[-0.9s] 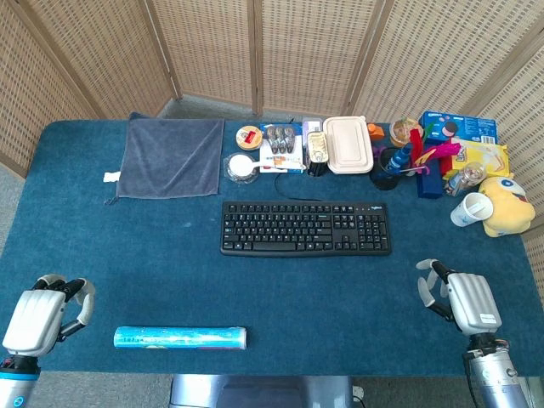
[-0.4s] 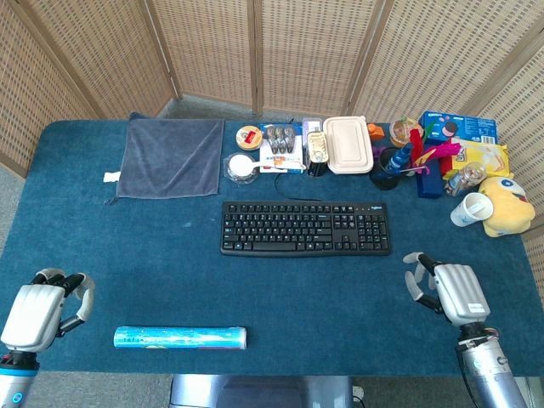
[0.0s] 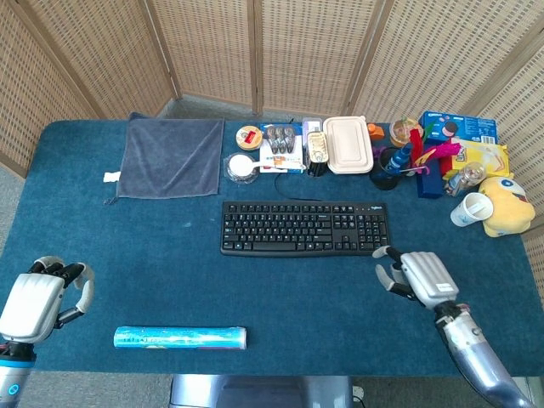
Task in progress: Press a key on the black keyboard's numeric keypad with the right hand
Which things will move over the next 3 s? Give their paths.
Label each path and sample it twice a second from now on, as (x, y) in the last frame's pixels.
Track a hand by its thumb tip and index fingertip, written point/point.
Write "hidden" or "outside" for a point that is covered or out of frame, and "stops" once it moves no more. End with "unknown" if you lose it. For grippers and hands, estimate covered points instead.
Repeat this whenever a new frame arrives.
left robot hand: (90, 281)/(92, 277) (99, 276)/(101, 272) (103, 275)/(104, 271) (99, 276)/(101, 272) (100, 277)/(102, 273) (97, 278)/(99, 274) (84, 290)/(88, 287)
right robot hand: (378, 266)/(373, 256) (345, 251)/(344, 247) (338, 247)/(340, 243) (342, 248)/(346, 245) (347, 248)/(352, 246) (353, 242)/(356, 237) (385, 249)/(384, 238)

